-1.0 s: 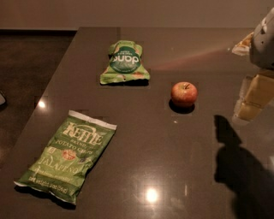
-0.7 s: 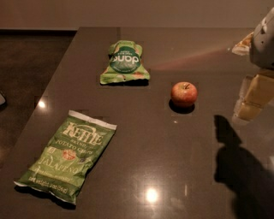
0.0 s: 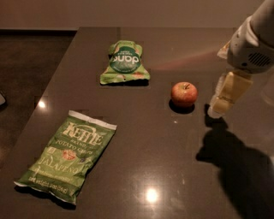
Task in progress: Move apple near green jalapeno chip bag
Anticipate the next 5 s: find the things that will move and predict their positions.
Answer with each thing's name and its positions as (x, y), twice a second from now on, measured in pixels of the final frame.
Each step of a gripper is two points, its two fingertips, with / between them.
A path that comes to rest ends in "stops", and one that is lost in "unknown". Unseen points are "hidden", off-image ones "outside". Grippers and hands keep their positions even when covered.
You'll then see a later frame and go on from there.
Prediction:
red apple: (184, 95) (184, 95) (184, 95) (184, 95) (184, 95) (184, 94) (184, 92) (179, 93) (166, 99) (155, 110) (147, 119)
robot gripper: (214, 115)/(219, 54) (195, 112)/(205, 59) (187, 111)/(200, 62) (183, 112)/(196, 65) (181, 114)/(193, 69) (179, 108)/(186, 79) (179, 105)/(183, 82) (175, 107)/(176, 82) (164, 115)/(163, 85) (155, 127)/(149, 95) (148, 136)/(140, 103)

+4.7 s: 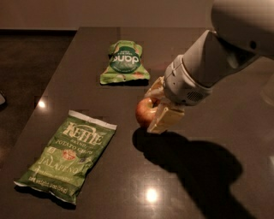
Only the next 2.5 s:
red apple: (152, 114) (144, 122) (137, 129) (134, 135) (132, 138) (131, 140)
robot gripper: (152, 130)/(145, 98) (146, 139)/(137, 105) (140, 147)/(130, 112) (137, 155)/(126, 118) (135, 158)/(124, 121) (134, 161)/(122, 123)

